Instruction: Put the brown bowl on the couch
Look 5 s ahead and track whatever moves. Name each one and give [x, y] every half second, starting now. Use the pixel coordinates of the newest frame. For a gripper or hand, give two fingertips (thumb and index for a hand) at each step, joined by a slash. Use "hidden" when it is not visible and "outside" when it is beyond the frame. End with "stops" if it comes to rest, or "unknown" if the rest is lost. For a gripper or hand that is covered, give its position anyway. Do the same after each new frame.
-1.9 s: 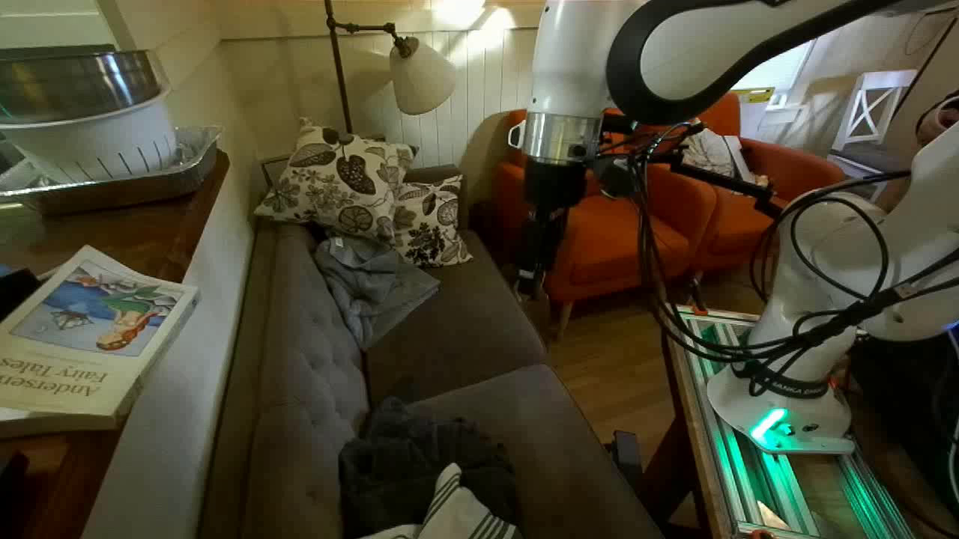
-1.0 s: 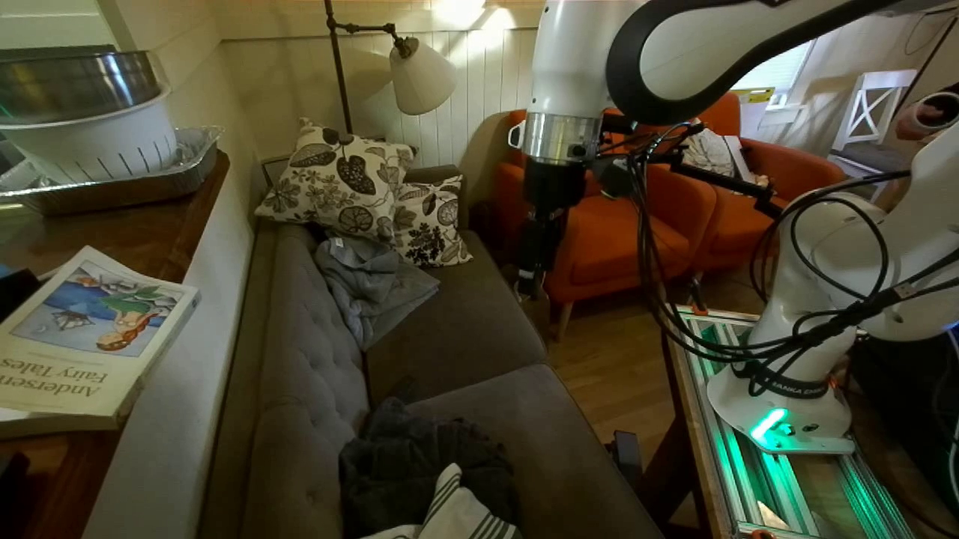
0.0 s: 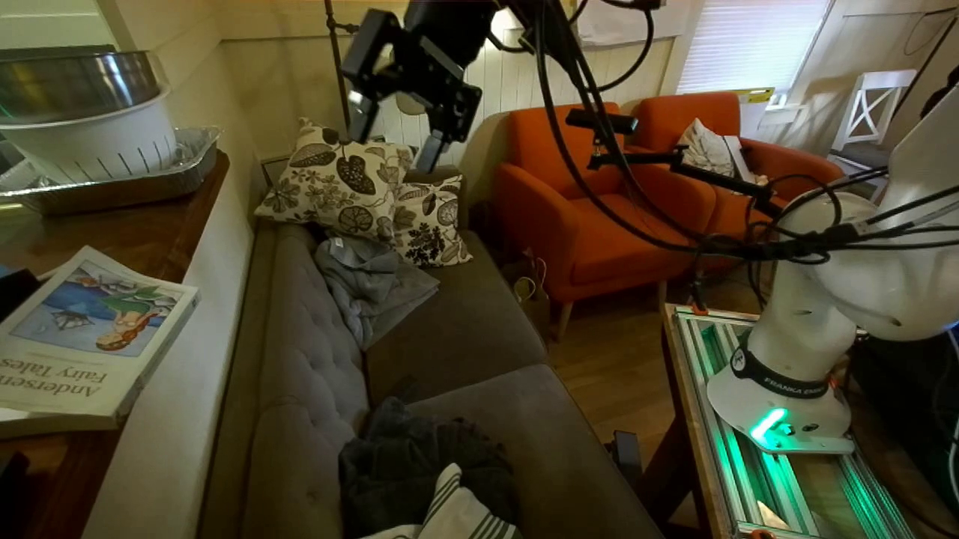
human hand: outside [884, 93]/[857, 105] outside outside outside outside outside outside outside [926, 145]/[914, 159] [928, 146]/[916, 160]
gripper: [421, 169]/[357, 142] [332, 145]/[231, 95] [315, 147]/[206, 92] [222, 207]/[62, 159] [138, 304]/outside [55, 330]/outside [13, 352]/outside [35, 395]/outside [47, 407]/outside [93, 434]/outside [40, 446]/outside

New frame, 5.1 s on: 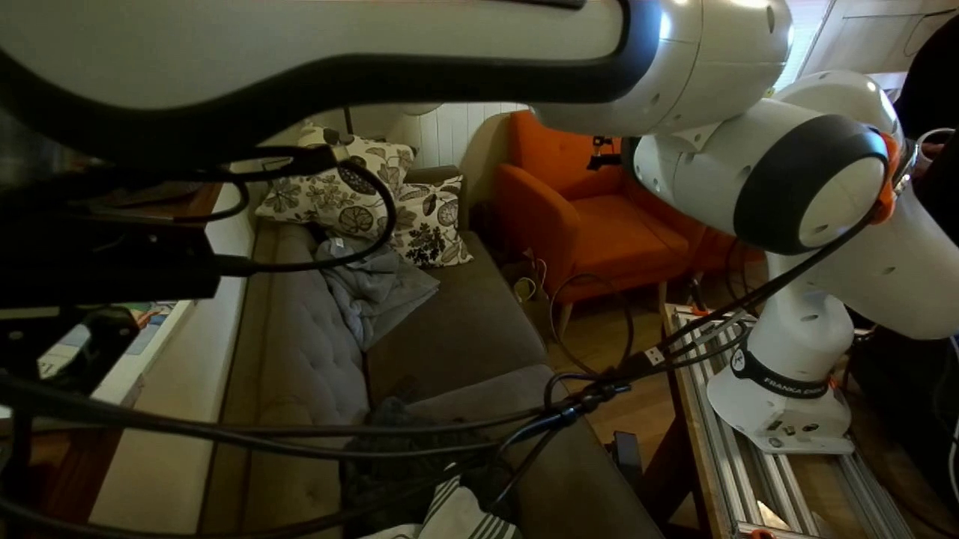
brown wooden bowl: hidden hidden hidden hidden hidden hidden hidden [75, 217] [206, 219] [344, 260] [401, 302]
human hand: [929, 147]/[917, 160] [932, 124]/[918, 140] [937, 71]/[923, 87] [922, 38]/[901, 49] [934, 21]/[915, 32] outside outside outside outside [919, 64]/[899, 76] outside
gripper: [18, 453]/outside [23, 450]/outside outside outside outside outside [62, 281]/[35, 271] [231, 224]/[215, 214] [338, 273]/[327, 262] [422, 276]/[415, 268] [467, 341]/[463, 333]

